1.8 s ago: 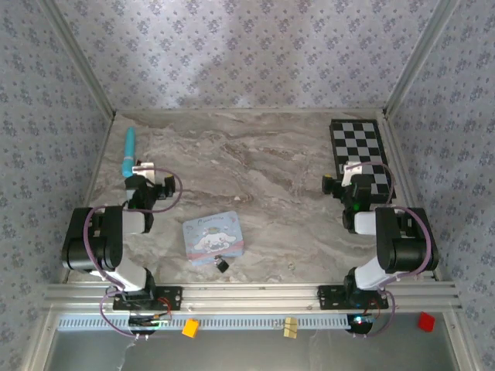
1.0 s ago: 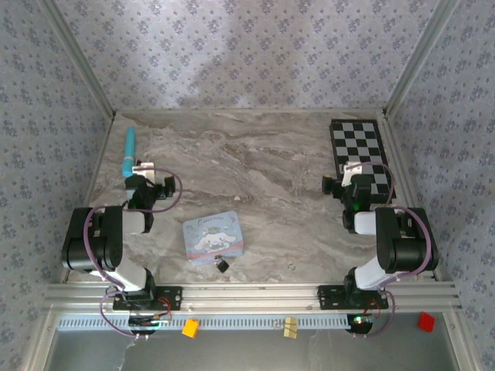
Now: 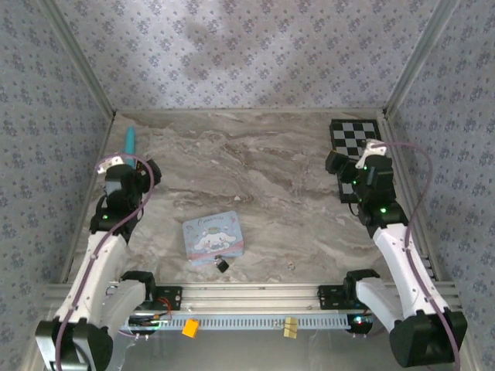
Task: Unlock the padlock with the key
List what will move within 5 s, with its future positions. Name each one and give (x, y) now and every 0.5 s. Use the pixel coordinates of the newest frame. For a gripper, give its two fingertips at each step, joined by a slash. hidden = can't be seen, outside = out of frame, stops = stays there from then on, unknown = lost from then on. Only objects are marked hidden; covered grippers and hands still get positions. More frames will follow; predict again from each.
robot's left gripper: (123, 181)/(148, 165) (161, 210)/(184, 199) (180, 211)/(204, 206) (178, 210)/(202, 204) (178, 212)/(202, 206) (178, 211)/(202, 205) (178, 211)/(202, 204) (177, 211)/(202, 204) (189, 213)/(212, 207) (198, 208)/(222, 204) (197, 207)/(221, 203)
robot's right gripper: (335, 153)/(363, 161) (321, 188)/(348, 198) (290, 230)/(317, 232) (290, 258)/(306, 261) (289, 263)/(299, 265) (288, 265)/(296, 267) (288, 266)/(295, 267) (287, 264)/(293, 265) (290, 246)/(296, 247) (301, 255)/(307, 257) (297, 258)/(304, 260)

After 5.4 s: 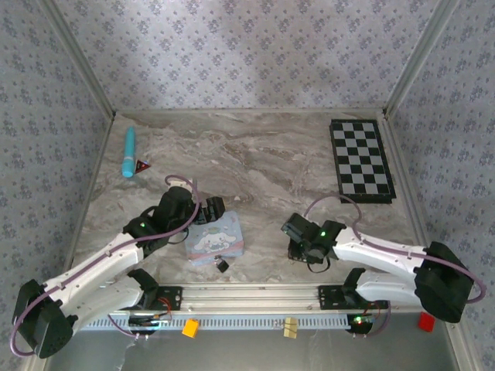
small silver key with ring: (296, 261) (295, 261) (293, 262) (290, 262) hidden hidden (281, 265) hidden hidden (255, 200) (244, 199)
robot's left gripper: (197, 207)/(221, 202) (196, 207)/(220, 202) (195, 207)/(220, 202) (194, 208)/(219, 204) (194, 208)/(219, 203) (194, 209)/(218, 204) (193, 209)/(217, 205) (193, 210)/(217, 206) (208, 204)/(230, 201) (225, 189)/(243, 187) (228, 188)/(242, 185)
robot's right gripper: (294, 254)/(301, 255) (291, 255)/(297, 256) (293, 256)/(296, 256) (291, 257)/(292, 257) (286, 259)/(293, 261) (281, 261)/(289, 262) (280, 262)/(286, 262) (289, 258)/(290, 258) (282, 213)/(282, 213) (254, 202)/(254, 202) (246, 203)/(246, 203)

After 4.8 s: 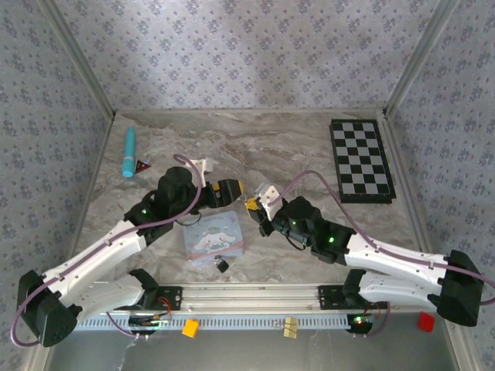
small silver key with ring: (245, 199) (243, 199) (240, 200) (239, 199) (241, 186) (244, 174) (249, 173) (247, 170) (246, 171) stops
robot's left gripper: (227, 188)/(242, 185) (233, 191)/(244, 190) (234, 194)/(243, 194) (238, 195)/(240, 195) (237, 188)/(237, 188) (242, 165)/(242, 165) (247, 162)/(248, 163) (244, 160)/(244, 160) (244, 162)/(245, 163) stops
robot's right gripper: (248, 203)/(248, 203) (243, 205)/(243, 204) (241, 204)/(242, 204) (240, 205)/(240, 205) (244, 205)/(258, 193) (261, 188)/(274, 181) (260, 178)/(265, 175) (252, 174)/(253, 172) (247, 174)/(247, 173) (245, 176)/(245, 176) (247, 179)/(247, 179)

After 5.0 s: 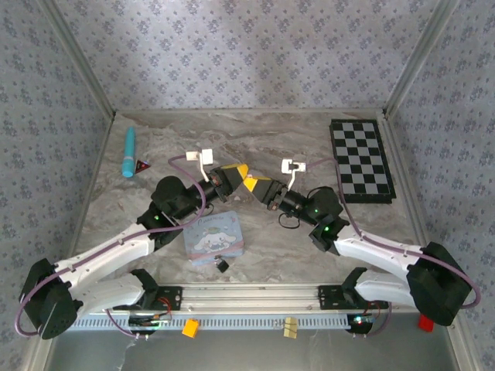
light blue cartoon tin box: (213, 238) (213, 238) (213, 238) (213, 238) (213, 238) (215, 232) (218, 219) (222, 189) (223, 182) (223, 178) (222, 175)
small silver key with ring: (247, 175) (253, 181) (261, 191) (272, 203) (272, 207) stops
robot's left gripper: (246, 166)/(246, 166) (239, 169)/(247, 172) (209, 165)/(228, 164) (186, 213)/(214, 217) (175, 245)/(203, 244) (184, 257)/(212, 259) (195, 243)/(220, 243) (201, 201)/(225, 200) (213, 210)/(237, 211) (218, 208)/(240, 212) (226, 198)/(244, 201)
robot's right gripper: (247, 179)/(247, 179) (254, 180)/(254, 180) (262, 193)/(262, 193) (275, 206)/(275, 206) (273, 211)/(273, 211) stops

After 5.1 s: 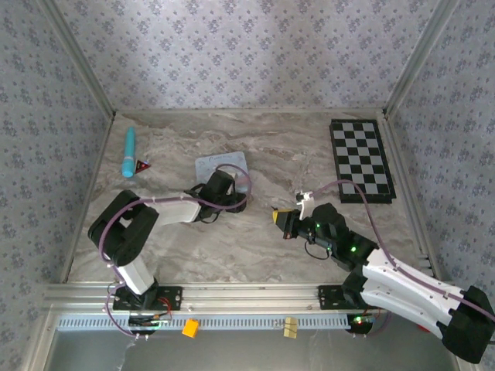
light blue cartoon tin box: (222, 175) (223, 173) (222, 173) (220, 174) (219, 175) (224, 180) (224, 185) (226, 186) (227, 185) (227, 183) (226, 181)
small silver key with ring: (274, 209) (274, 209) (273, 210) (272, 212) (270, 214) (259, 220) (253, 219) (247, 215) (242, 211) (242, 205) (239, 201)
robot's left gripper: (226, 197)/(242, 200) (225, 197)/(237, 196) (225, 194)/(231, 192) (224, 196)/(227, 195) (223, 196)/(225, 196) (229, 201)/(232, 200) (229, 206)/(231, 204) (230, 203)/(232, 201) (234, 200)/(235, 198) stops
robot's right gripper: (275, 213)/(275, 213) (274, 214)/(274, 214) (274, 214)/(274, 214) (272, 217)/(272, 217) (270, 217)/(270, 217) (259, 225)/(259, 225) (254, 222)/(254, 222) (250, 219)/(250, 219) (245, 214)/(245, 214) (244, 207)/(244, 207) (243, 203)/(243, 203)

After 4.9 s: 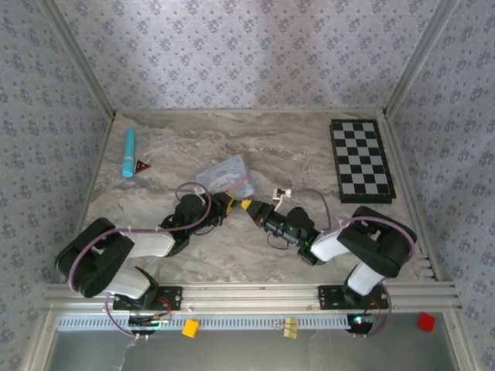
light blue cartoon tin box: (227, 182) (223, 179) (220, 178) (219, 177) (219, 177) (218, 176) (217, 176) stops
small black padlock: (233, 202) (230, 198) (227, 196) stops
small silver key with ring: (241, 202) (236, 199) (234, 197) stops
robot's left gripper: (233, 199)/(233, 197) (230, 195)/(230, 193) (226, 193)/(226, 191) stops
robot's right gripper: (244, 203)/(244, 203) (240, 201)/(240, 202) (237, 198)/(237, 198) (236, 199)/(236, 199) (234, 198)/(234, 198) (233, 198)/(233, 198) (234, 199)/(234, 199) (236, 201)/(236, 201) (237, 200)/(237, 200) (237, 196)/(237, 196) (234, 199)/(234, 199)

